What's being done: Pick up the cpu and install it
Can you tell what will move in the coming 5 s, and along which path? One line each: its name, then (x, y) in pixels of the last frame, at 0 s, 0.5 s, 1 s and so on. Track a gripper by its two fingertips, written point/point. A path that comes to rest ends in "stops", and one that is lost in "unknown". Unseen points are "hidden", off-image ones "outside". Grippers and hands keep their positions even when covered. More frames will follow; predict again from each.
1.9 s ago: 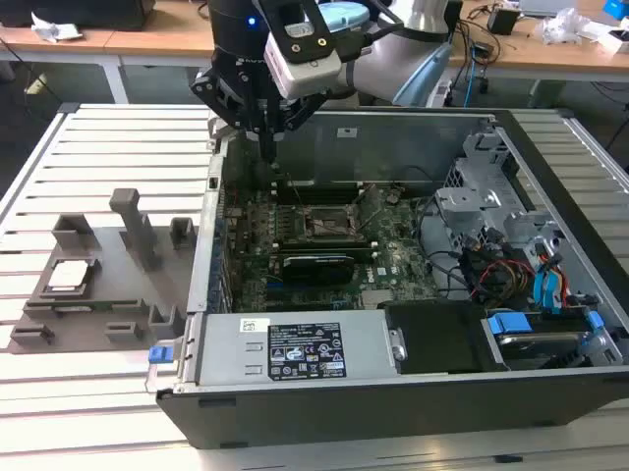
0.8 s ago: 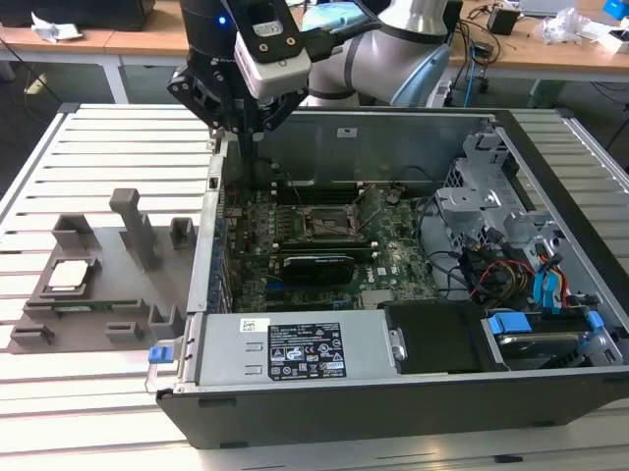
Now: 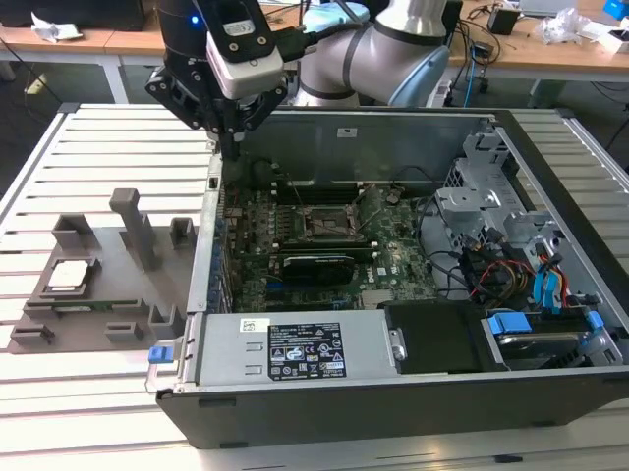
gripper: (231, 159)/(231, 159) (225, 159)/(225, 159) (216, 159)/(215, 159) (209, 159)/(208, 159) (201, 159)/(200, 159) (193, 159)/(192, 159) (185, 159)/(185, 159) (178, 159)/(178, 159) (170, 159)/(169, 159) (160, 159)/(160, 159) (152, 159)/(151, 159)

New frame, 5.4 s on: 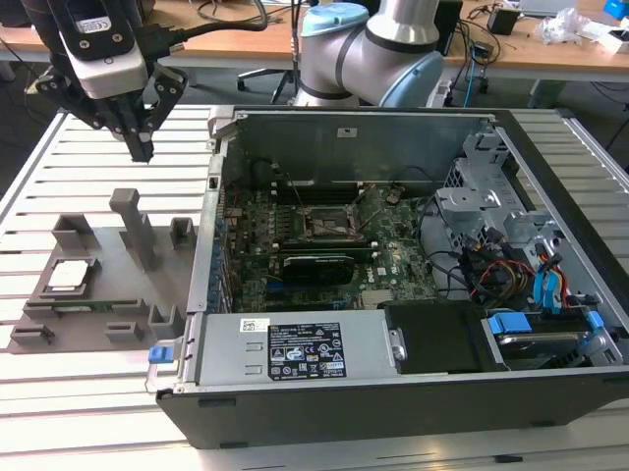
gripper: (145, 159)/(144, 159) (137, 159)/(137, 159) (131, 159)/(131, 159) (122, 159)/(121, 159) (112, 159)/(112, 159) (104, 159)/(103, 159) (94, 159)/(94, 159) (84, 160)/(84, 160) (78, 160)/(77, 160) (70, 160)/(70, 160) (57, 160)/(57, 160)

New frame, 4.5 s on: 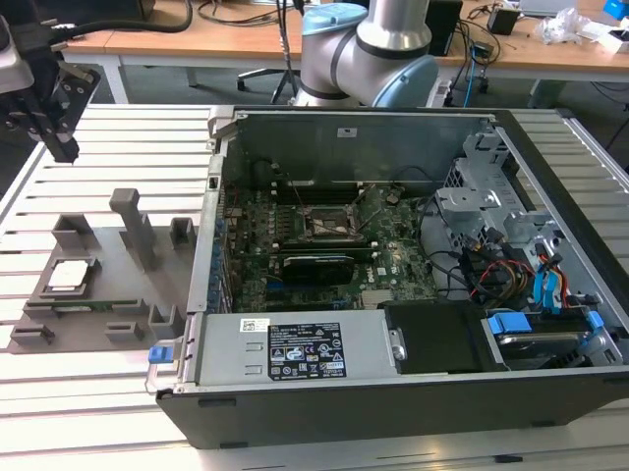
gripper: (70, 160)/(70, 160) (57, 160)/(57, 160) (46, 160)/(45, 160) (37, 160)/(36, 160) (28, 160)/(27, 160) (20, 160)/(20, 160) (14, 161)/(13, 161) (6, 161)/(6, 161) outside outside outside

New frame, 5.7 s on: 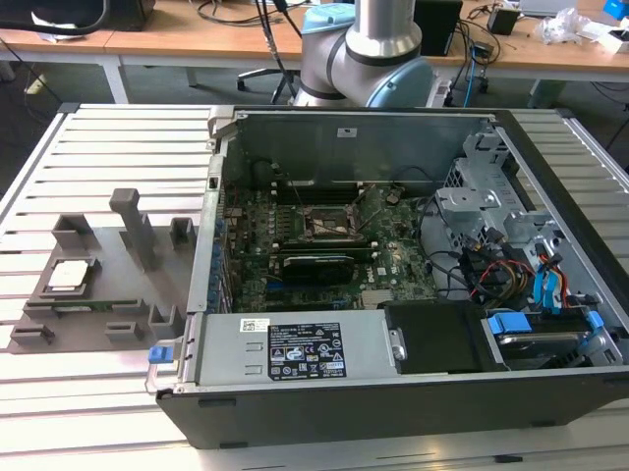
gripper: outside outside outside (4, 160)/outside (2, 164)/outside (5, 167)/outside (10, 172)/outside (15, 180)/outside (18, 184)/outside (20, 187)/outside (23, 191)/outside

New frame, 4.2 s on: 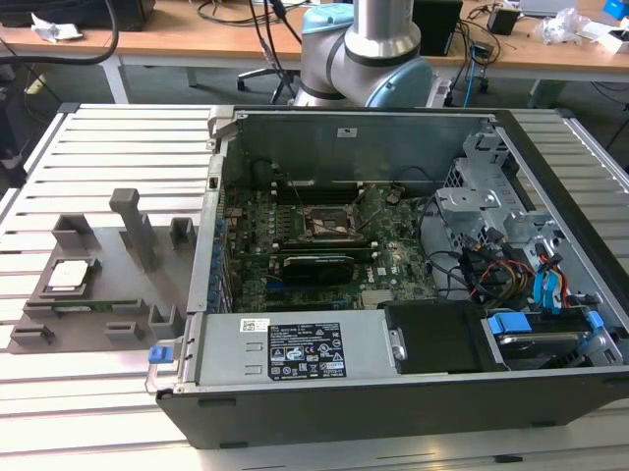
gripper: (19, 185)/outside (22, 189)/outside (24, 193)/outside (27, 196)/outside (29, 200)/outside (31, 202)/outside (32, 205)/outside (34, 207)/outside (36, 210)/outside (38, 213)/outside (40, 215)/outside

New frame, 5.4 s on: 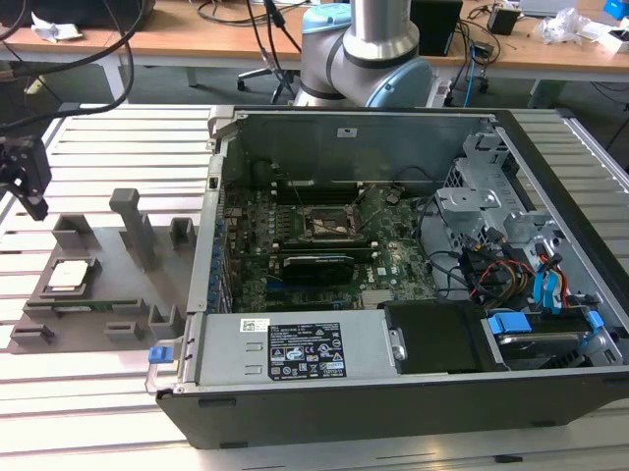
gripper: (41, 217)/outside (43, 220)/outside (44, 222)/(0, 223) (46, 225)/(3, 227) (49, 229)/(6, 230) (51, 231)/(8, 233) (53, 234)/(10, 236) (54, 236)/(12, 238) (56, 238)/(14, 240) stops

